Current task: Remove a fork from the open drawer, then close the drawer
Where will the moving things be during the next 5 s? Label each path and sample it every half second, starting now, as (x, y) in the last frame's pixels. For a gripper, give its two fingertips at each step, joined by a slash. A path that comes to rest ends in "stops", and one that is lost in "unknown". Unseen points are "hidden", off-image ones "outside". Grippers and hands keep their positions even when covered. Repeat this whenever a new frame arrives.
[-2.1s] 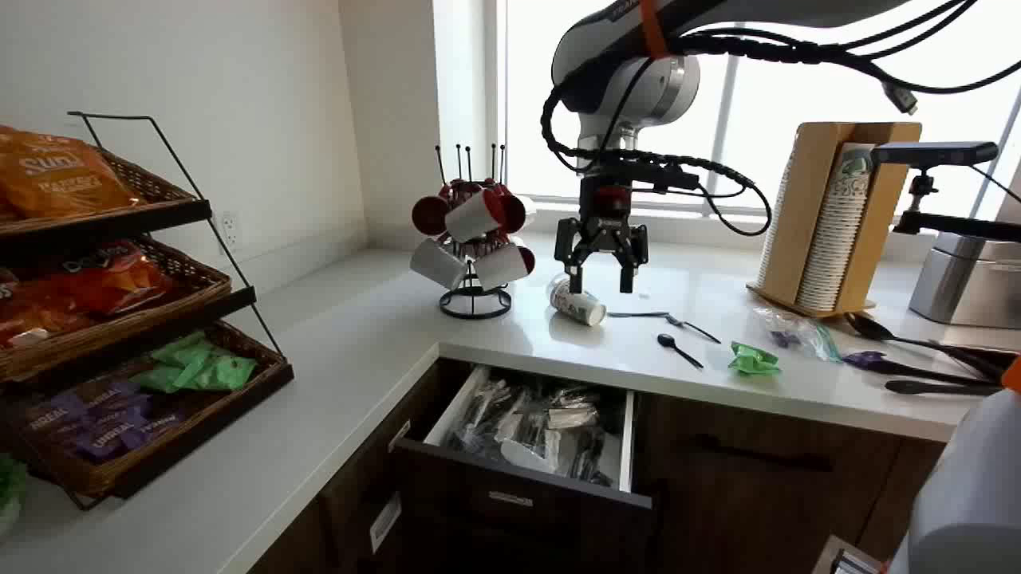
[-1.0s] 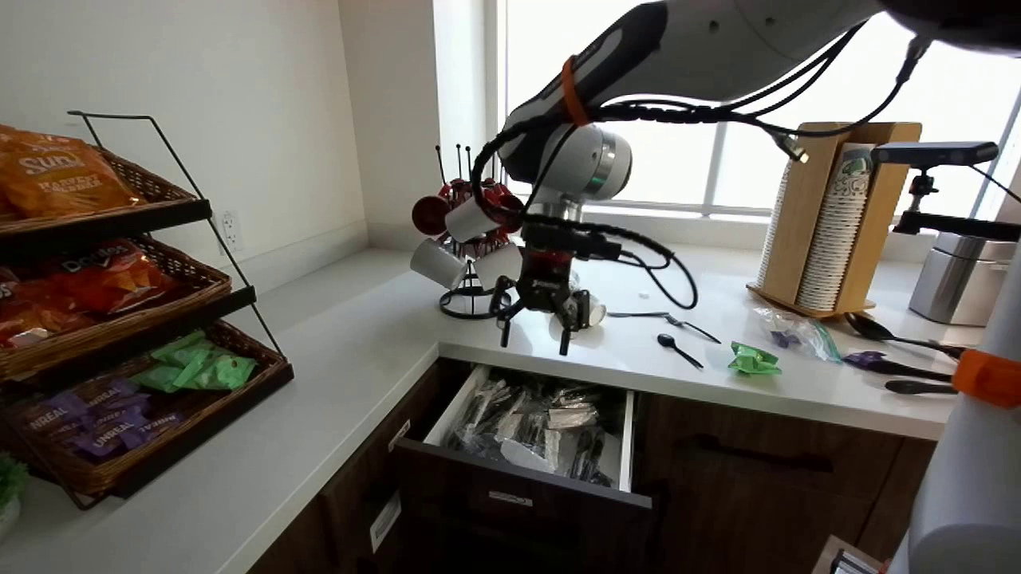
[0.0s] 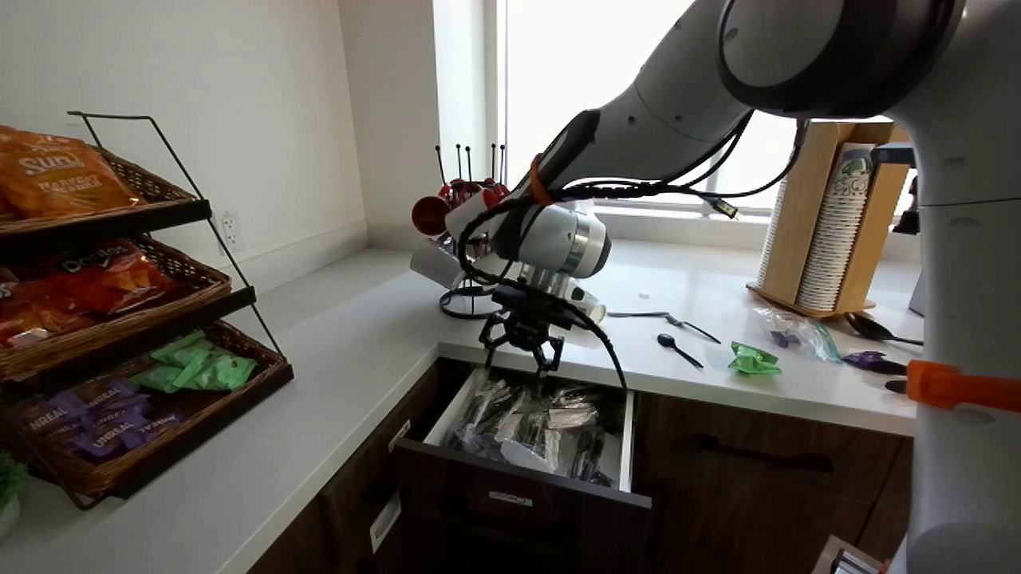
plastic-wrapped fork: (483, 408) (483, 408) (483, 408) (483, 407) (474, 397) (466, 387) (474, 373) (508, 354) (541, 335) (555, 328) (552, 332)
gripper: (533, 386)/(490, 370) (521, 399)/(479, 382) (509, 405)/(468, 388) (495, 414)/(472, 405) (485, 419)/(467, 412) (473, 408)/(471, 408) (482, 333)/(481, 332) (534, 286)/(533, 285) (574, 302)/(569, 294) (540, 336)/(518, 309) (541, 380)/(497, 352)

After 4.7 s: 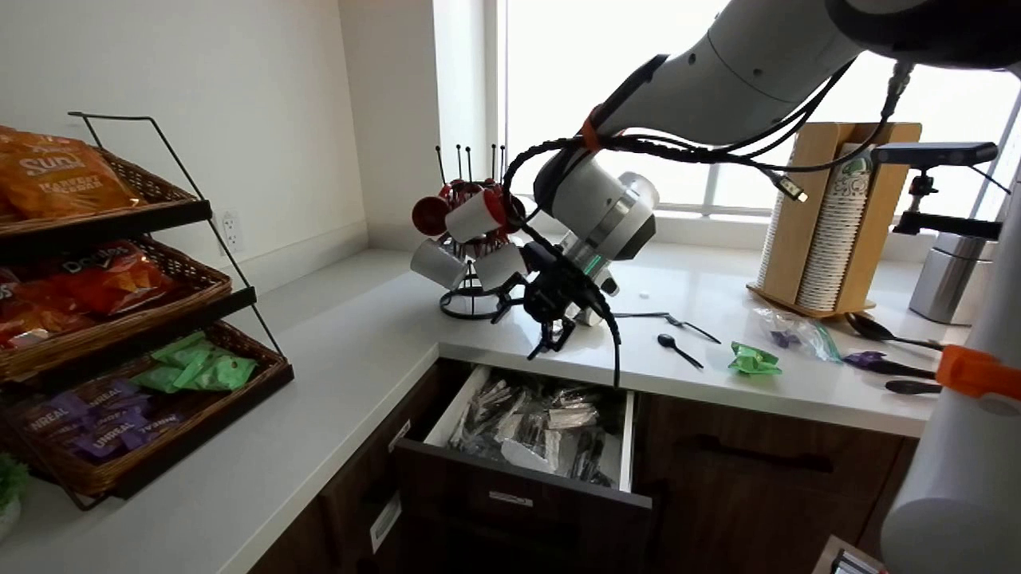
dark wooden drawer with white interior: (528, 456) (528, 456) (528, 456) (528, 456) (528, 456) (528, 456) (528, 456) (528, 455) (531, 445) (534, 438) (535, 434)
gripper: (529, 358)/(495, 326) (566, 394)/(513, 374) (616, 435)/(549, 438) (632, 470)/(564, 490) (624, 469)/(556, 485) (586, 496)/(523, 497) (577, 507)/(516, 502) (554, 512)/(526, 508) (545, 495)/(545, 495) (552, 476)/(552, 476) (551, 475)/(550, 475)

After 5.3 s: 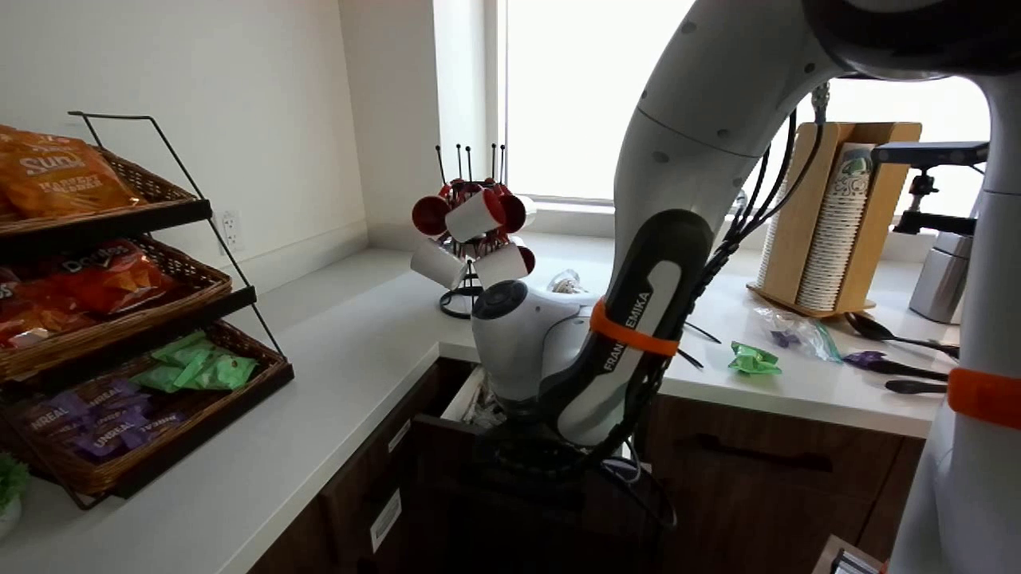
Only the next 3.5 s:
dark wooden drawer with white interior: (536, 432) (543, 410) (549, 394) stops
gripper: (548, 468)/(548, 468) (545, 441)/(545, 441) (553, 402)/(552, 402) (549, 395)/(549, 395) (540, 393)/(539, 393) (537, 401)/(536, 401) (560, 412)/(537, 409) (575, 416)/(523, 406)

